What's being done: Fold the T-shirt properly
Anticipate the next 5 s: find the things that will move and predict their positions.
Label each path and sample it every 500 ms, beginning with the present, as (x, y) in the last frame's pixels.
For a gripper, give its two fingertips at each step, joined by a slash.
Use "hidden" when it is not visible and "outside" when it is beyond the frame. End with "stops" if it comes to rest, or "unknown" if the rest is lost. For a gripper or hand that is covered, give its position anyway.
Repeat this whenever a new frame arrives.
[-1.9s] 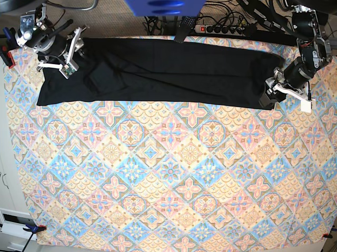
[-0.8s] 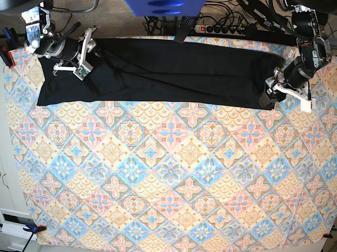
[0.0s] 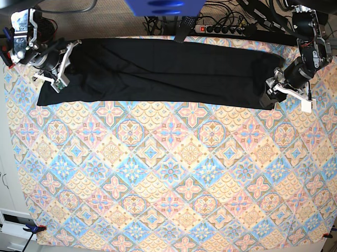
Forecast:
black T-shirt: (157, 73) (157, 73) (157, 73) (157, 73) (157, 73) (159, 73) (162, 74) (173, 76) (184, 78) (167, 76) (162, 75)
robot's left gripper: (271, 97)/(260, 102) (271, 97)/(259, 102) (274, 97)/(262, 102) (284, 89)/(270, 90) (274, 82)/(259, 81) (268, 75)/(254, 76) (250, 76)/(247, 76) (284, 87)/(283, 88) (280, 91)/(278, 91) (240, 81)/(238, 81) (214, 76)/(213, 76)
robot's right gripper: (75, 64)/(73, 65) (65, 67)/(57, 72) (63, 72)/(54, 78) (93, 75)/(87, 80) (94, 72)/(89, 77) (94, 73)/(88, 77) (94, 73)/(88, 77) (94, 73)/(88, 77) (93, 73)/(87, 78) (69, 80)/(63, 83) (62, 81)/(56, 84)

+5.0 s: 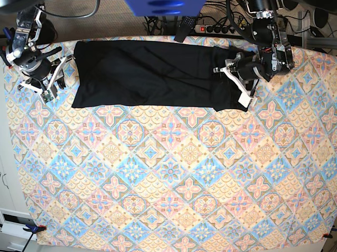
robot's left gripper: (214, 76)/(213, 76) (218, 83)/(205, 81) (229, 78)/(215, 76) (178, 69)/(166, 64) (216, 88)/(203, 82) (236, 88)/(231, 86) stops
robot's right gripper: (62, 81)/(56, 84) (62, 81)/(56, 84) (60, 81)/(54, 84) (60, 81)/(54, 84) (60, 69)/(49, 74) (76, 74)/(65, 79) (88, 67)/(71, 74) (92, 71)/(75, 76) (95, 71)/(80, 74) (110, 67)/(95, 71) (104, 67)/(102, 67)

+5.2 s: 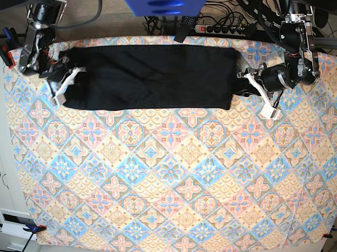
black T-shirt: (150, 78) (144, 86) (160, 87) (176, 85) (183, 87) (182, 87) stops
robot's left gripper: (237, 89)/(232, 87) (235, 87)/(234, 87) (236, 79)/(235, 79) (231, 77)/(231, 77) (230, 76)/(229, 76) (229, 76)/(229, 76) (229, 76)/(229, 76) (230, 76)/(230, 76) (227, 76)/(226, 76) (191, 52)/(190, 51) (223, 71)/(223, 71)
robot's right gripper: (89, 75)/(87, 76) (69, 93)/(67, 93) (115, 85)/(113, 87) (168, 87)/(166, 90) (181, 89)/(180, 93) (185, 78)/(183, 89) (143, 119)/(138, 128) (167, 75)/(165, 85) (160, 112)/(158, 123) (167, 116)/(166, 119) (162, 117)/(162, 119)

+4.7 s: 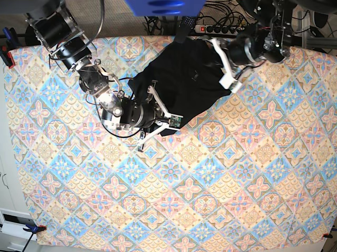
black T-shirt: (181, 85) (181, 85) (181, 85) (180, 85) (181, 85) (170, 85) (169, 87) (167, 88) (163, 94) (159, 101) (157, 104)
robot's left gripper: (201, 56)/(201, 56) (237, 79)/(237, 79) (253, 101)/(252, 101) (189, 55)/(188, 55) (179, 49)/(179, 48) (202, 68)/(201, 67) (207, 105)/(206, 105) (206, 71)/(205, 70) (204, 77)/(204, 76) (192, 107)/(191, 107) (213, 122)/(213, 122)
robot's right gripper: (160, 117)/(160, 119) (163, 116)/(163, 119) (162, 117)/(162, 119) (183, 123)/(182, 126) (192, 119)/(192, 121) (145, 115)/(144, 117) (120, 95)/(119, 97) (109, 102)/(108, 104) (107, 97)/(106, 99) (96, 96)/(95, 98) (131, 73)/(130, 74)

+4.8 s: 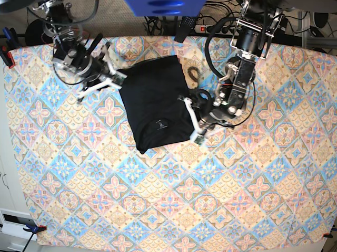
black T-shirt: (157, 104) (157, 104) (156, 104) (141, 107) (115, 113) (100, 115) (98, 115) (98, 115) stops
robot's left gripper: (190, 117)/(190, 116) (236, 105)/(235, 104) (251, 95)/(250, 95) (254, 96)/(254, 96) (254, 97)/(253, 97) (254, 97)/(253, 97) (253, 97)/(252, 97) (247, 97)/(247, 97) (248, 97)/(247, 97) (248, 91)/(247, 91) (259, 61)/(258, 61)
robot's right gripper: (105, 83)/(104, 85) (169, 81)/(169, 82) (199, 88)/(199, 89) (177, 93)/(177, 94) (136, 106)/(135, 107) (118, 109)/(117, 109) (110, 109)/(109, 110) (97, 86)/(96, 87) (114, 75)/(113, 76) (105, 93)/(104, 94) (77, 52)/(77, 52)

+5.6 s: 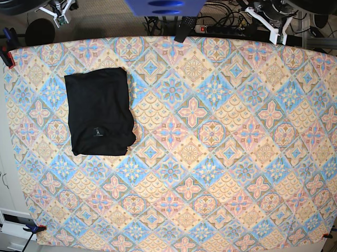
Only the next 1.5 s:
robot's left gripper: (254, 21)/(254, 21) outside (220, 3)/(220, 3) (214, 5)/(214, 5)
robot's right gripper: (74, 3)/(74, 3) outside outside outside

